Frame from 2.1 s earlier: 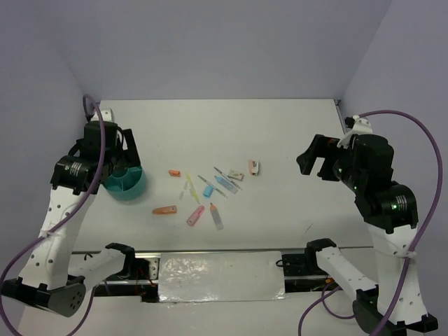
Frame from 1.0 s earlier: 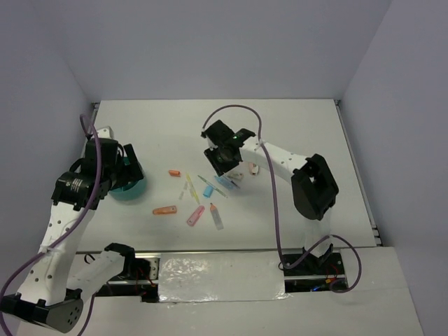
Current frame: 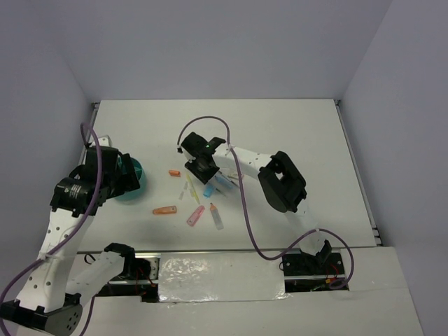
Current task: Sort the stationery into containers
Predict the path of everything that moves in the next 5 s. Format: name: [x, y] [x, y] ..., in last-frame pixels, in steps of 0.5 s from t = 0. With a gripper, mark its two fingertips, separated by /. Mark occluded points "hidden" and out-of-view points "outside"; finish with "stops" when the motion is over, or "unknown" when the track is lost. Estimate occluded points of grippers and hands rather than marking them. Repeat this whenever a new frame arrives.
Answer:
green pen: [212, 186] [212, 185] [221, 175] [237, 159] [243, 166] [244, 167] [243, 171] [227, 195] [212, 191] [206, 188] [206, 186]
clear pen cap: [181, 195] [181, 195] [181, 195] [181, 195] [181, 195] [181, 195] [182, 191] [189, 164] [195, 157] [198, 155] [199, 155]
robot's left gripper: [106, 189]/[133, 181] [106, 189]/[133, 181] [121, 186]/[147, 179] [162, 194]/[177, 193] [172, 192]/[183, 193] [175, 193]/[182, 194] [178, 194]/[180, 194] [187, 157]/[188, 156] [194, 150]/[195, 149] [197, 150]/[198, 149] [197, 150]/[198, 150]
robot's right gripper: [205, 183]/[210, 177] [210, 185]/[213, 181] [213, 181]/[213, 181] [234, 142]/[234, 142] [243, 164]/[243, 164] [244, 164]/[244, 164] [244, 164]/[244, 164] [226, 194]/[226, 194] [209, 186]/[209, 186] [205, 183]/[205, 183] [204, 181]/[204, 181]

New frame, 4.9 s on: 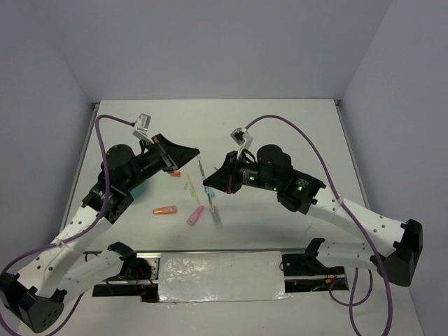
green pen: [206, 186] [206, 184] [203, 177] [200, 170] [200, 170] [199, 169] [199, 166] [197, 153] [197, 149] hidden hidden
clear pen cap: [199, 155] [199, 154] [198, 153] [195, 148] [193, 149] [191, 149] [190, 146] [189, 132] [190, 127] hidden hidden
robot's left gripper: [197, 150]/[198, 150] [198, 150]/[199, 150] [199, 150]/[199, 150] [195, 146]/[196, 146] [193, 146]/[193, 146] [190, 148]/[191, 148] [191, 148]/[192, 148] [190, 145]/[191, 145] [192, 151]/[203, 150] [189, 150]/[197, 149] [189, 147]/[190, 147]
robot's right gripper: [204, 181]/[204, 181] [205, 179]/[205, 179] [202, 172]/[202, 172] [201, 164]/[201, 164] [199, 163]/[199, 163] [198, 163]/[198, 163] [197, 161]/[197, 161] [196, 159]/[196, 159] [195, 148]/[195, 148] [194, 162]/[194, 162] [192, 170]/[204, 153]

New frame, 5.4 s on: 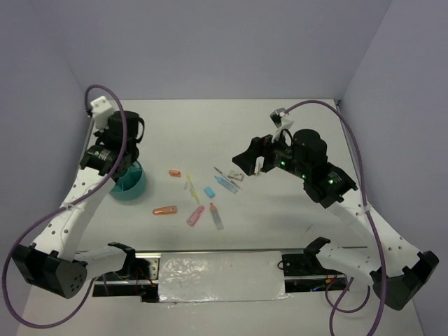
dark blue pen: [227, 178] [227, 178] [227, 178] [227, 178] [227, 178] [227, 178] [226, 178] [223, 157] [240, 154] [255, 168] [258, 173]
robot's left gripper: [117, 137]/[119, 136] [94, 141]/[95, 140] [96, 158]/[107, 150] [91, 139]/[114, 123] [127, 175]/[151, 166] [132, 180]/[156, 173] [136, 180]/[158, 173] [149, 181]/[172, 176] [174, 184]/[187, 184] [178, 185]/[188, 186] [179, 183]/[188, 184]
robot's right gripper: [233, 157]/[252, 149] [241, 174]/[258, 166] [239, 173]/[256, 164] [229, 177]/[241, 172] [223, 171]/[229, 167] [221, 173]/[227, 169] [222, 177]/[226, 175] [223, 169]/[223, 169] [245, 139]/[245, 139] [255, 167]/[255, 167] [256, 167]/[256, 167]

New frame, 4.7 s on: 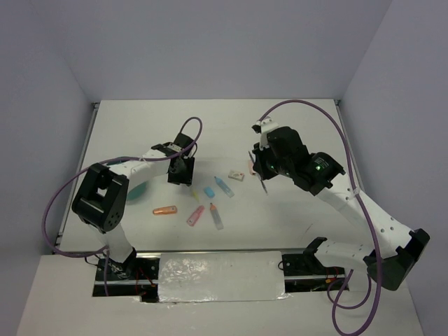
dark blue pen: [258, 172] [258, 173] [257, 173] [244, 178] [227, 185] [217, 186] [212, 182] [209, 180] stops
clear pen cap: [186, 186] [186, 186] [185, 186] [189, 171] [194, 152] [198, 145] [201, 149] [202, 152] [201, 154] stops
robot's left gripper: [179, 183]/[188, 184] [179, 181]/[187, 182] [181, 182]/[186, 183] [183, 183]/[183, 183] [192, 148]/[192, 148] [199, 144]/[199, 144] [199, 144]/[199, 144] [201, 146]/[201, 146] [201, 149]/[201, 149] [199, 150]/[199, 150] [197, 143]/[197, 143]
robot's right gripper: [256, 167]/[256, 167] [256, 168]/[256, 168] [255, 168]/[255, 168] [254, 169]/[254, 169] [229, 184]/[229, 184] [209, 176]/[209, 176] stops

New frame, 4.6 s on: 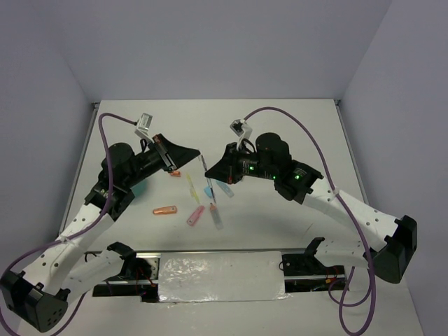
dark blue pen: [209, 179] [209, 180] [209, 180] [208, 178] [207, 177] [206, 177] [207, 176] [207, 172] [205, 167] [203, 164] [202, 162]
clear pen cap: [199, 156] [199, 154] [199, 151] [198, 151] [198, 150] [199, 149] [199, 149] [199, 149] [198, 146] [196, 143] [194, 141]
robot's left gripper: [198, 151]/[198, 151] [197, 143]/[197, 143] [197, 145]/[197, 145] [198, 146]/[198, 146] [197, 143]/[197, 143] [197, 143]/[197, 143] [197, 143]/[197, 143] [197, 142]/[197, 142] [196, 141]/[196, 141] stops
robot's right gripper: [206, 173]/[206, 173] [206, 176]/[206, 176] [207, 175]/[207, 175] [205, 172]/[205, 172] [205, 172]/[205, 172] [204, 173]/[204, 173] [204, 170]/[204, 170] [205, 167]/[205, 167] [202, 159]/[202, 159] [201, 155]/[201, 155] [199, 153]/[199, 153]

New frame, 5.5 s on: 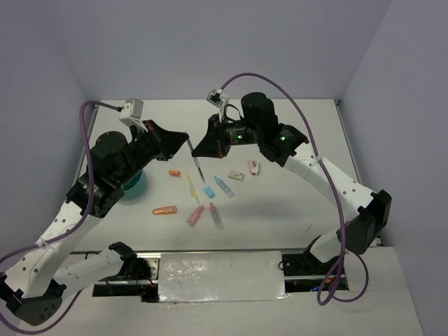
dark blue pen: [196, 160] [187, 156] [178, 153] [134, 153] [117, 167] hidden [118, 162] hidden hidden hidden hidden
yellow pen: [193, 188] [193, 188] [193, 188] [193, 188] [193, 188] [193, 188] [193, 188] [193, 188] [193, 188] [199, 188] [203, 188]
clear pen cap: [188, 139] [179, 136] [169, 133] hidden hidden hidden hidden hidden hidden hidden hidden
robot's left gripper: [188, 135]/[188, 135] [191, 140]/[196, 141] [185, 141]/[185, 141] [101, 140]/[101, 140] [96, 147]/[96, 147] [95, 155]/[108, 145] [97, 156]/[119, 139] [104, 174]/[127, 159] [110, 179]/[134, 166] [113, 181]/[137, 168] [137, 187]/[161, 177]
robot's right gripper: [193, 151]/[193, 151] [192, 153]/[192, 153] [190, 164]/[199, 148] [216, 160]/[231, 148] [221, 170]/[236, 157] [221, 171]/[236, 158] [196, 176]/[216, 168] [188, 177]/[198, 173] [189, 185]/[197, 181] [195, 184]/[197, 183] [215, 151]/[215, 151]

